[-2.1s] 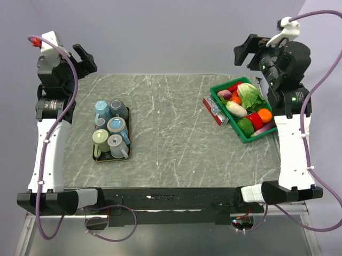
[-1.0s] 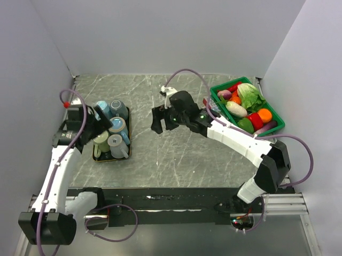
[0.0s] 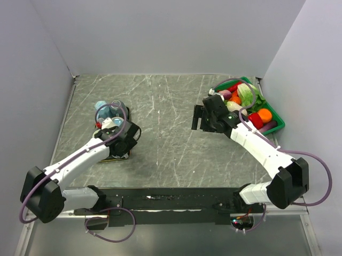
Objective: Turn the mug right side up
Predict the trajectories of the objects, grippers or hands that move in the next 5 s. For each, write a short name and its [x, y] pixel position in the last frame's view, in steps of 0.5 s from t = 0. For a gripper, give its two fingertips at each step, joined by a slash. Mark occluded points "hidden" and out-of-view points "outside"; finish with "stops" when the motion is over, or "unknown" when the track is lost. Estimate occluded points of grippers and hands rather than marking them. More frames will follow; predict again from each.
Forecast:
light grey footed mug: [118, 146] hidden hidden [118, 146] [118, 146] [124, 143] [137, 117] [153, 93] [163, 85] [166, 84] [166, 82]
robot's left gripper: [122, 152]/[131, 144] [122, 155]/[130, 148] [120, 154]/[128, 148] [119, 152]/[123, 148] [121, 151]/[121, 150] [123, 144]/[124, 144] [136, 123]/[136, 123] [153, 99]/[153, 98] [162, 92]/[162, 92] [165, 94]/[165, 93] [166, 92]/[166, 92]
robot's right gripper: [193, 126]/[210, 128] [194, 127]/[211, 129] [194, 127]/[211, 129] [194, 127]/[211, 129] [194, 127]/[211, 128] [189, 125]/[206, 126] [177, 120]/[190, 122] [168, 103]/[171, 115] [168, 98]/[168, 108] [170, 93]/[170, 100] [169, 95]/[170, 96]

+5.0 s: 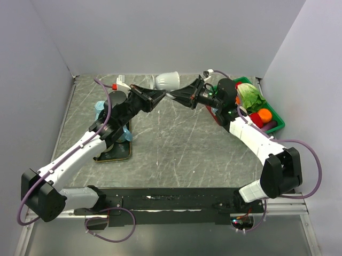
light grey footed mug: [166, 82] [172, 82] [172, 94] [158, 109] [150, 109] stops
robot's left gripper: [166, 92]/[166, 92] [157, 106]/[166, 94] [129, 123]/[144, 111] [119, 140]/[134, 128] [116, 145]/[131, 133] [119, 145]/[134, 134] [119, 141]/[134, 130] [117, 142]/[131, 130] [119, 137]/[127, 131] [123, 137]/[126, 135] [123, 134]/[127, 132]
robot's right gripper: [170, 95]/[170, 95] [177, 93]/[178, 94] [173, 105]/[175, 105] [161, 121]/[162, 120] [148, 118]/[156, 115] [155, 113]/[172, 110] [184, 120]/[202, 120] [191, 129]/[208, 130] [193, 132]/[210, 133] stops

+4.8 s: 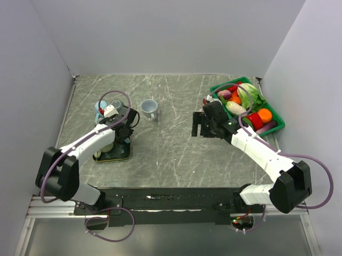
blue butterfly mug: [120, 130] [124, 116] [137, 87] [150, 76] [153, 73] [153, 74] [155, 78] [172, 94] [172, 104] [167, 103] [167, 103]
robot's left gripper: [123, 136]/[126, 133] [123, 123]/[126, 120] [138, 98]/[140, 96] [150, 86]/[151, 84] [156, 87]/[156, 85] [154, 88]/[154, 86] [146, 96]/[152, 89] [130, 97]/[141, 88] [122, 113]/[137, 102] [116, 117]/[132, 106] [113, 119]/[129, 108]
robot's right gripper: [193, 133]/[210, 133] [185, 132]/[201, 132] [169, 114]/[179, 114] [159, 96]/[162, 99] [155, 87]/[155, 90] [154, 88]/[155, 90] [160, 91]/[161, 92] [179, 100]/[182, 100] [174, 113]/[178, 113] [167, 110]/[170, 110] [166, 111]/[170, 110]

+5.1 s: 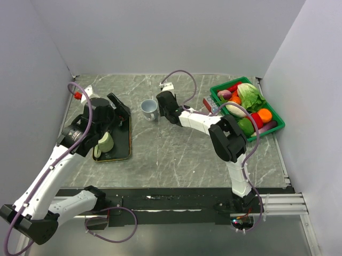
pale green mug: [104, 142] [104, 142] [104, 142] [105, 142] [107, 141] [108, 141] [109, 140] [110, 140] [110, 140] [119, 128] [140, 93]
robot's left gripper: [112, 120]/[128, 109] [102, 131]/[119, 119] [93, 144]/[110, 134] [95, 147]/[111, 138] [101, 146]/[117, 137] [105, 146]/[114, 140] [108, 150]/[116, 145] [109, 149]/[114, 146] [111, 147]/[114, 146] [119, 134]/[121, 133] [141, 104]/[142, 102]
robot's right gripper: [164, 110]/[171, 108] [166, 107]/[182, 106] [179, 110]/[195, 111] [183, 111]/[199, 113] [183, 111]/[199, 113] [184, 112]/[199, 115] [184, 113]/[199, 116] [184, 115]/[199, 118] [185, 115]/[200, 118] [180, 117]/[195, 120] [163, 109]/[169, 114]

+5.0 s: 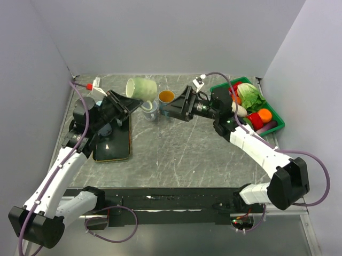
pale green mug: [142, 90] [146, 81] [148, 80] [155, 81] [192, 81] [192, 97] [188, 104] [185, 104] stops
robot's left gripper: [141, 102]/[142, 101] [147, 93]/[148, 92] [148, 91]/[148, 90] [143, 96]/[151, 90] [123, 106]/[138, 99] [118, 115]/[135, 107] [112, 115]/[129, 106] [108, 119]/[126, 110] [103, 122]/[121, 113] [97, 132]/[114, 128] [97, 131]/[115, 130]
robot's right gripper: [162, 108]/[167, 113] [154, 91]/[154, 98] [150, 94]/[150, 95] [153, 96]/[153, 97] [194, 92]/[196, 93] [193, 107]/[195, 107] [189, 112]/[191, 112] [184, 112]/[189, 112] [180, 104]/[193, 105] [186, 106]/[200, 107] [187, 114]/[201, 115]

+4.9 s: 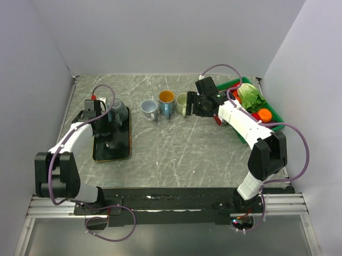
small grey-blue patterned mug: [104, 129] [104, 129] [104, 129] hidden hidden hidden [106, 128] [108, 124] [118, 96] [135, 80] [140, 75]
robot's left gripper: [98, 131]/[115, 130] [91, 130]/[109, 128] [93, 131]/[110, 130] [103, 132]/[112, 131] [105, 134]/[113, 133] [105, 134]/[110, 133] [106, 132]/[108, 131] [107, 133]/[108, 132] [118, 106]/[119, 105] [139, 89]/[139, 89] [146, 88]/[146, 87]
robot's right gripper: [187, 114]/[201, 115] [187, 114]/[201, 115] [186, 113]/[200, 114] [187, 119]/[200, 120] [187, 119]/[200, 121] [187, 119]/[200, 121] [187, 119]/[200, 121] [184, 120]/[198, 121] [167, 116]/[175, 118] [152, 103]/[154, 96] [150, 96]/[153, 91]

